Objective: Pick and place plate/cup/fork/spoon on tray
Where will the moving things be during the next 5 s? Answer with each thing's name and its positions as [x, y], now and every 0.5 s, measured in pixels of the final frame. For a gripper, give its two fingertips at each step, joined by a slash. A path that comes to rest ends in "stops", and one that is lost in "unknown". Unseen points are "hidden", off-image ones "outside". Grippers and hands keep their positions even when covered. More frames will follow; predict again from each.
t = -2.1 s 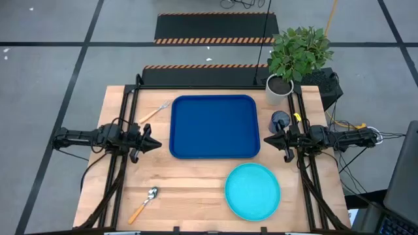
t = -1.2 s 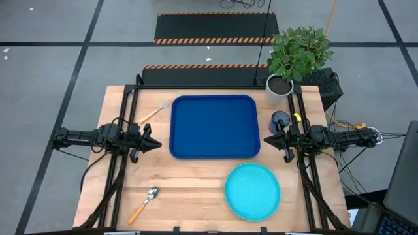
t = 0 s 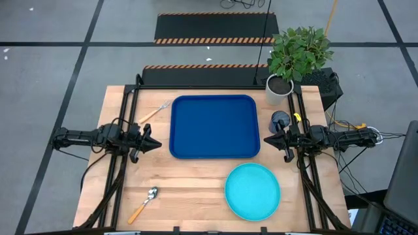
robot's left gripper: [162, 145]/[161, 146] [159, 138]/[159, 139] [160, 129]/[160, 130] [165, 131]/[165, 132] [163, 127]/[163, 128] [162, 118]/[162, 119] [153, 115]/[154, 116] [168, 125]/[168, 126] [183, 135]/[183, 136] [201, 151]/[201, 152] [210, 156]/[210, 157]
robot's right gripper: [263, 141]/[263, 141] [265, 140]/[265, 140] [269, 132]/[269, 131] [266, 134]/[266, 132] [265, 134]/[265, 132] [264, 133]/[264, 131] [262, 134]/[262, 132] [258, 137]/[258, 135] [258, 137]/[258, 135] [258, 133]/[259, 131] [258, 132]/[259, 130]

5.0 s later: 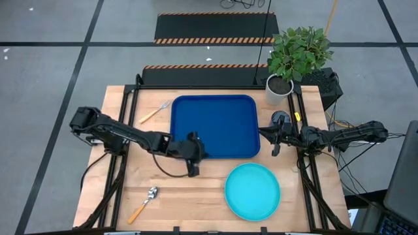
turquoise plate: [253, 192] [253, 192] [253, 192] [253, 192] [253, 192] [253, 192] [253, 192] [248, 194] [238, 205] [235, 205] [231, 200]
robot's left gripper: [210, 156]/[210, 157] [221, 159]/[221, 161] [228, 172]/[228, 173] [228, 170]/[230, 177] [227, 171]/[232, 177] [227, 175]/[230, 180] [226, 174]/[229, 179] [226, 175]/[229, 181] [226, 180]/[226, 180] [222, 181]/[222, 181] [221, 174]/[221, 174]
robot's right gripper: [258, 132]/[259, 130] [258, 133]/[259, 131] [264, 119]/[265, 117] [262, 124]/[263, 122] stops

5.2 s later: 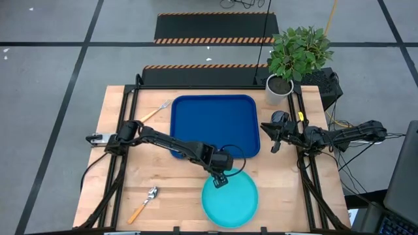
turquoise plate: [230, 198] [228, 196] [221, 168] [217, 148] [215, 131] [214, 122] stops
robot's left gripper: [221, 171]/[221, 171] [220, 167]/[220, 167] [209, 140]/[209, 140] [205, 122]/[205, 122] [202, 108]/[202, 108] [200, 102]/[200, 102] [202, 106]/[202, 106] [199, 104]/[199, 104] [197, 107]/[197, 107] [199, 107]/[199, 107] [199, 110]/[199, 111]

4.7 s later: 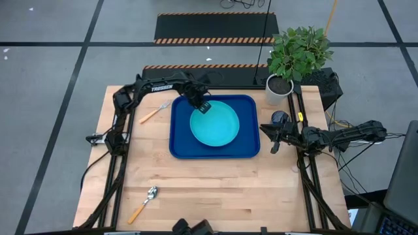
robot's left gripper: [199, 108]/[199, 108] [199, 110]/[200, 111] [198, 110]/[199, 111] [198, 111]/[201, 113] [199, 107]/[202, 110] [202, 112]/[206, 115] [206, 123]/[207, 129] [218, 136]/[218, 143] [196, 132]/[197, 139] [178, 132]/[179, 138] [177, 134]/[178, 136]
robot's right gripper: [261, 127]/[261, 125] [261, 127]/[261, 125] [261, 127]/[261, 125] [261, 127]/[261, 125] [261, 127]/[261, 125] [260, 127]/[261, 125] [257, 139]/[257, 134] [258, 146]/[258, 140] [250, 147]/[251, 140] [250, 142]/[251, 137] [251, 137]/[251, 137]

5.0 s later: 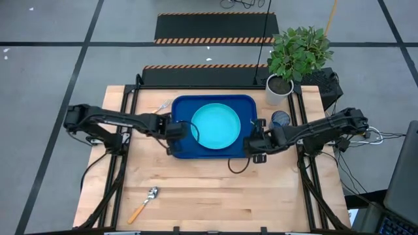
turquoise plate: [216, 126] [216, 126] [216, 126] [216, 126] [218, 129] [217, 134] [217, 140] [218, 143] stops
blue tray: [214, 127] [214, 127] [214, 127] [215, 127] [217, 129] [216, 135] [216, 141] [216, 143] stops
robot's left gripper: [177, 134]/[178, 136] [178, 138]/[178, 138] [180, 142]/[180, 142] [182, 144]/[182, 144] [181, 148]/[181, 148] [180, 155]/[180, 155] [179, 160]/[179, 160] [180, 161]/[180, 161] [179, 165]/[179, 165] [179, 164]/[179, 166] [182, 160]/[182, 163]
robot's right gripper: [251, 137]/[251, 137] [253, 140]/[253, 140] [250, 144]/[250, 144] [252, 149]/[252, 149] [252, 154]/[252, 154] [253, 159]/[253, 159] [253, 166]/[253, 166] [254, 170]/[254, 170] [254, 172]/[254, 172] [253, 171]/[253, 171] [251, 171]/[251, 167]

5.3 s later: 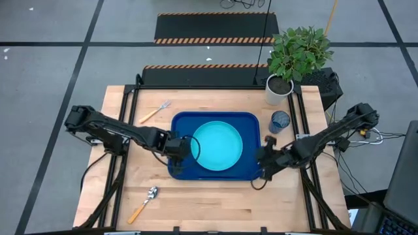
robot's left gripper: [185, 154]/[185, 157] [200, 131]/[201, 134] [214, 125]/[214, 129] [205, 123]/[206, 126] [195, 111]/[196, 114] [192, 108]/[193, 111] [184, 109]/[184, 112] stops
robot's right gripper: [254, 160]/[254, 156] [271, 126]/[274, 122] [287, 119]/[291, 116] [288, 115]/[292, 112] [283, 108]/[287, 106] [287, 113]/[290, 112] [288, 117]/[292, 115] [287, 119]/[290, 117] stops

